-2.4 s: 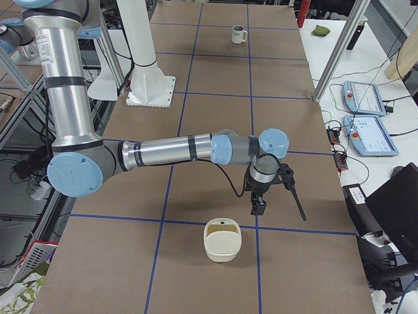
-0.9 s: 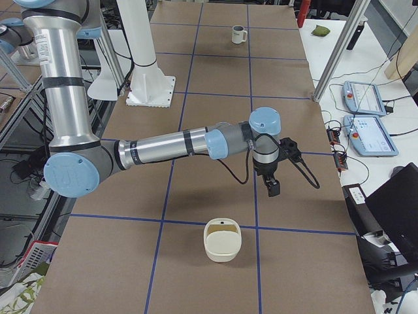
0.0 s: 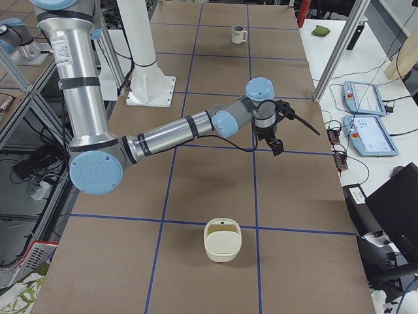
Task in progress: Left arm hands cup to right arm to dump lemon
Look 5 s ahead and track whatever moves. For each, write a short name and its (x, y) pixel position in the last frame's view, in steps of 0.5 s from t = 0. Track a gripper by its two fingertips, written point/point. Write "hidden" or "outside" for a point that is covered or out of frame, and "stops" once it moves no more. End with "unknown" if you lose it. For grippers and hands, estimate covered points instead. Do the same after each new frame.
white mug: (239, 35) (239, 35) (239, 35) (239, 35) (239, 35) (239, 35) (250, 35) (262, 39) (269, 45) (270, 52) (269, 58)
robot's left gripper: outside/(249, 0) (247, 11)/(244, 16) (243, 22)/(241, 27) (241, 27)/(240, 31) (241, 30)/(240, 30) (242, 29)/(242, 29) (254, 29)/(254, 29) (265, 31)/(265, 32) (266, 43)/(267, 43) (267, 51)/(267, 51) (265, 53)/(265, 53)
robot's right gripper: (262, 140)/(276, 154) (262, 121)/(275, 135) (261, 116)/(274, 129) (261, 115)/(274, 128) (261, 115)/(274, 127) (265, 110)/(279, 121) (268, 104)/(282, 111) (266, 91)/(279, 96) (262, 76)/(273, 80) (256, 69)/(266, 72) (253, 68)/(264, 70)

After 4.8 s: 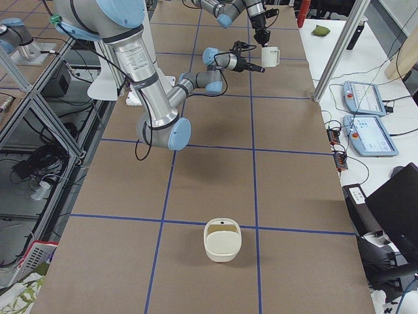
white mug: (270, 57) (266, 60) (262, 62) (259, 63) (255, 64) stops
robot's left gripper: (266, 52)/(267, 52) (262, 56)/(263, 56) (259, 58)/(260, 58) (257, 59)/(257, 59) (251, 59)/(252, 59) (247, 60)/(247, 60) (246, 60)/(247, 60) (246, 60)/(247, 60) (246, 58)/(249, 58) (252, 45)/(258, 44) (256, 38)/(259, 40)
robot's right gripper: (254, 69)/(264, 71) (253, 68)/(263, 69) (251, 69)/(261, 70) (250, 69)/(260, 70) (250, 69)/(261, 70) (250, 68)/(261, 70) (250, 68)/(260, 69) (250, 68)/(260, 69) (250, 68)/(259, 69) (246, 69)/(255, 71) (251, 68)/(259, 74)

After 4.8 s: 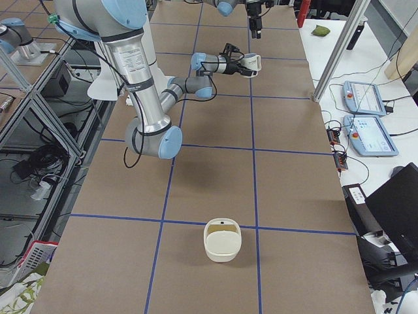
white mug: (251, 65) (257, 69) (260, 76) (252, 93) (245, 111) (238, 129) (231, 152) (231, 168) (234, 181) (231, 184) (228, 185)
lemon: hidden hidden hidden hidden hidden (235, 131) (228, 153) (229, 168) (231, 180) hidden hidden
robot's left gripper: (255, 40)/(259, 40) (259, 32)/(261, 36) (262, 20)/(260, 26) (261, 7)/(257, 14) (260, 4)/(255, 11) stops
robot's right gripper: (248, 68)/(256, 73) (257, 72)/(264, 79) (264, 81)/(270, 90) (260, 89)/(265, 102) (250, 103)/(251, 119) (236, 124)/(237, 143) (232, 142)/(231, 162) (235, 158)/(231, 177) (237, 171)/(232, 187) (233, 172)/(227, 183) (234, 175)/(228, 181)

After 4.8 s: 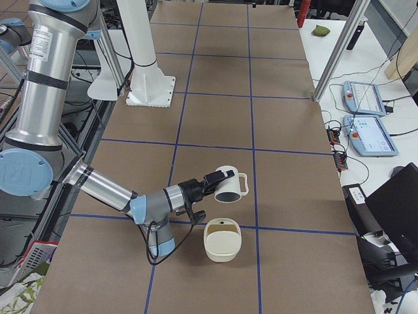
white mug: (229, 184) (228, 188) (226, 193) (225, 193) (225, 188) (224, 183) (227, 173) (235, 152) (248, 135) (264, 121) (274, 106)
robot's left gripper: (258, 4)/(254, 9) (258, 4)/(255, 9) (259, 4)/(255, 9) (259, 4)/(255, 9) (259, 4)/(255, 9) (259, 4)/(255, 9) (259, 4)/(256, 9) (259, 4)/(256, 9) (260, 4)/(256, 9) (263, 3)/(260, 9) (265, 8)/(263, 13)
robot's right gripper: (234, 173)/(228, 181) (234, 180)/(228, 182) (232, 188)/(226, 184) (232, 190)/(227, 182) (233, 190)/(227, 181) (233, 186)/(227, 178) (228, 163)/(223, 167) (231, 137)/(229, 154) (243, 116)/(244, 138) (259, 112)/(265, 133) (270, 107)/(279, 122)

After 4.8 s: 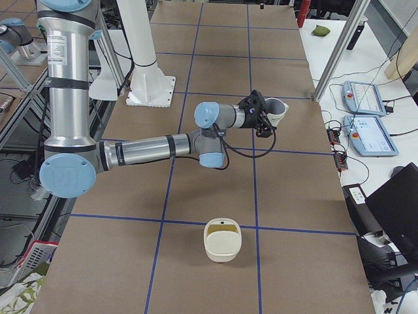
white mug: (274, 111) (275, 97) (275, 82) (275, 74) (275, 69) (273, 67) (270, 65) stops
robot's left gripper: (264, 6)/(262, 11) (264, 13)/(264, 18) (262, 23)/(264, 26) (260, 35)/(265, 37) (265, 46)/(272, 48) (265, 51)/(271, 53) (263, 56)/(267, 57) stops
robot's right gripper: (267, 110)/(276, 127) (271, 97)/(279, 109) (270, 82)/(276, 90) (276, 77)/(281, 84) (273, 71)/(278, 77) (269, 67)/(275, 73) (268, 67)/(273, 72) (267, 67)/(273, 73) stops

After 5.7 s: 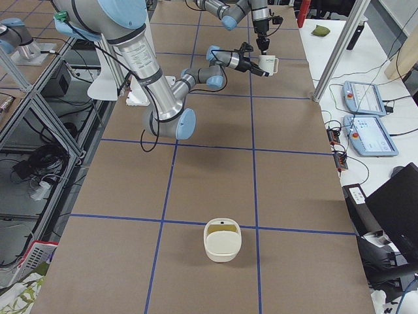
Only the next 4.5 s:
white mug: (267, 65) (267, 66) (267, 66) (268, 66) (268, 66) (266, 61) (263, 55) (260, 50) (250, 43) (242, 37)
robot's left gripper: (265, 59)/(265, 59) (265, 59)/(265, 59) (265, 59)/(266, 59) (266, 58)/(266, 58) (266, 58)/(266, 58) (266, 58)/(266, 58) (267, 52)/(267, 53) (261, 43)/(261, 43) (250, 34)/(250, 35) (242, 30)/(242, 30)
robot's right gripper: (263, 70)/(268, 75) (253, 72)/(258, 77) (241, 67)/(247, 73) (241, 67)/(247, 75) (255, 79)/(261, 89) (265, 92)/(271, 104) (270, 103)/(273, 117) (274, 117)/(281, 132) (278, 132)/(285, 149) (279, 138)/(286, 157)

